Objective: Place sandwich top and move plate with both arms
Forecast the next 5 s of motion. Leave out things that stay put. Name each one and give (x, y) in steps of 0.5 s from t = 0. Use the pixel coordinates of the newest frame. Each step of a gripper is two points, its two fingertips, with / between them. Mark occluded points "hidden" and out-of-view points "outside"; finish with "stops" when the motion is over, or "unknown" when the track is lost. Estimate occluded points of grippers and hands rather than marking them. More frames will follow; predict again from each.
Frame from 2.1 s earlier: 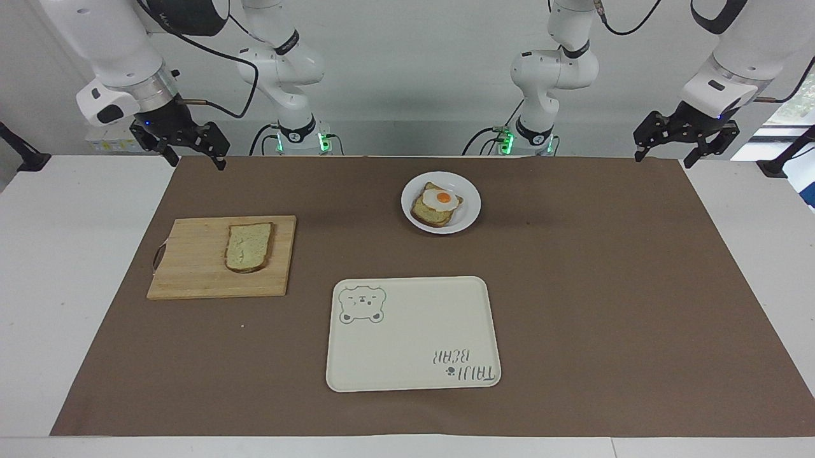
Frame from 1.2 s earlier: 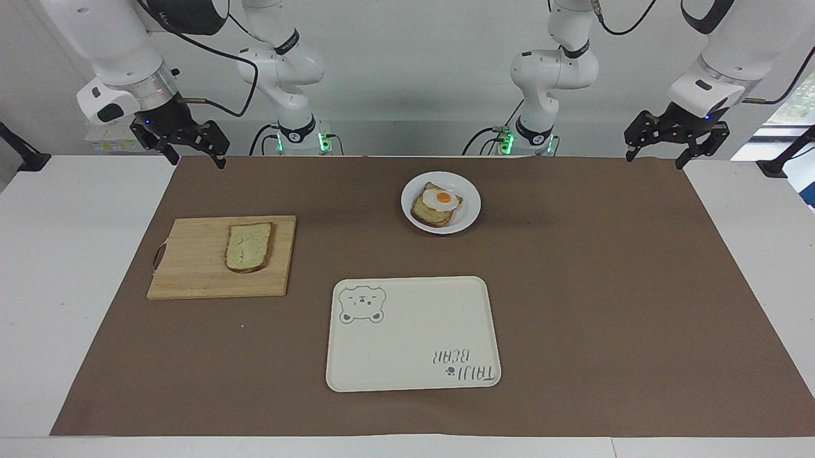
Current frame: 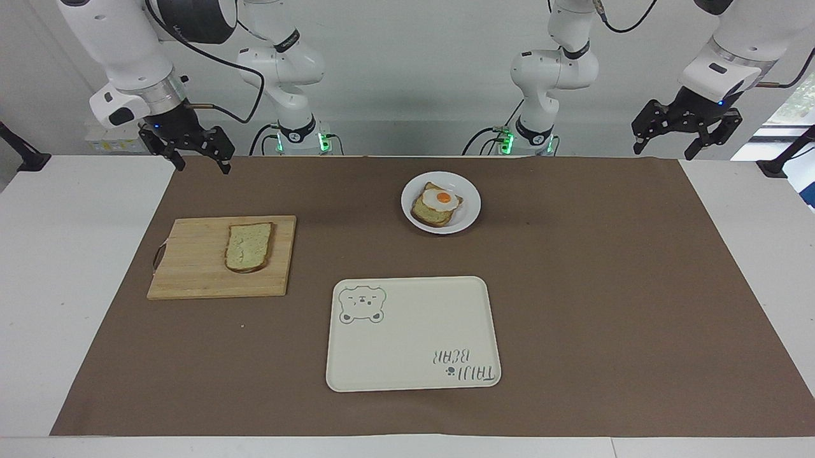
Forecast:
plain bread slice: (248, 247) (248, 247) (248, 247) (248, 247) (248, 247) (248, 247) (246, 246) (251, 239) (291, 229) (350, 218) (411, 205)
robot's left gripper: (640, 150)/(687, 155) (639, 150)/(687, 155) (638, 150)/(686, 155) (630, 150)/(675, 157) (632, 150)/(677, 157) (600, 156)/(639, 168) (564, 173)/(592, 191) (528, 186)/(548, 204) (499, 196)/(513, 209) (484, 200)/(494, 210) (482, 202)/(492, 212)
robot's right gripper: (184, 167)/(226, 171) (186, 199)/(226, 198) (191, 235)/(229, 231) (202, 247)/(228, 245) (213, 250)/(233, 248) (227, 250)/(230, 250) (220, 242)/(222, 242) (238, 231)/(240, 230) (302, 227)/(303, 226) (349, 212)/(350, 212) (394, 202)/(396, 201)

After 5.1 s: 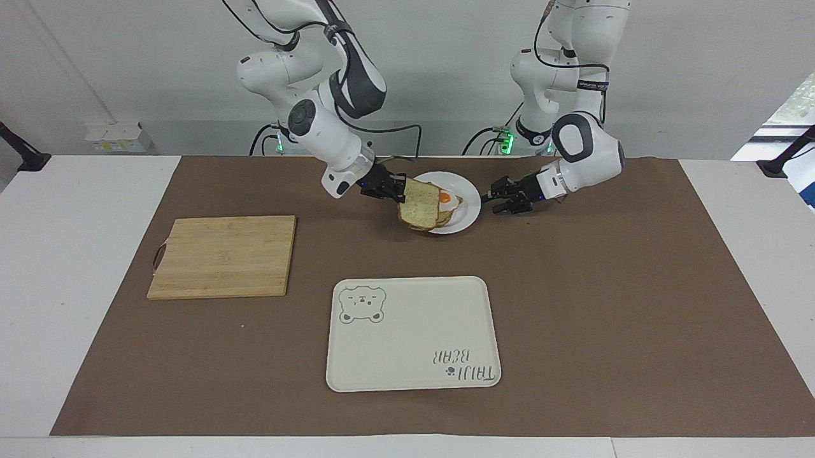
plain bread slice: (419, 204) (429, 202) (439, 204) (442, 207) (441, 208) (441, 209) (446, 227) (438, 292) (429, 318) (421, 341) (423, 347)
white round plate: (441, 202) (441, 202) (441, 202) (441, 202) (440, 203) (439, 204) (443, 221) (434, 284) (426, 310) (417, 332) (419, 336)
bread slice with fried egg: (437, 205) (437, 205) (437, 205) (437, 205) (436, 206) (436, 207) (438, 226) (430, 291) (422, 318) (413, 339) (415, 343)
robot's left gripper: (482, 202)/(492, 212) (482, 202)/(492, 212) (482, 202)/(492, 212) (481, 203)/(490, 212) (469, 206)/(475, 211) (471, 207)/(472, 208) (478, 236)/(478, 237) (472, 278)/(473, 278) (457, 315)/(458, 315) (455, 320)/(456, 320) (464, 322)/(473, 326)
robot's right gripper: (400, 201)/(402, 200) (411, 197)/(412, 197) (420, 204)/(430, 203) (396, 201)/(425, 197) (336, 203)/(371, 199) (251, 195)/(292, 192) (181, 173)/(226, 172) (182, 167)/(227, 167) stops

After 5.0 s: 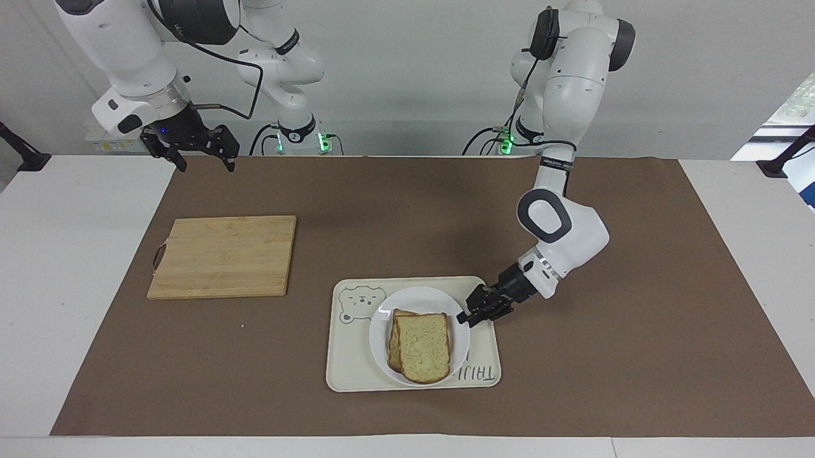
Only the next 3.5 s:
robot's left gripper: (464, 322)/(473, 326) (504, 314)/(528, 326) (561, 285)/(598, 299) (627, 205)/(675, 215) (646, 154)/(697, 163) (636, 143)/(686, 152) stops

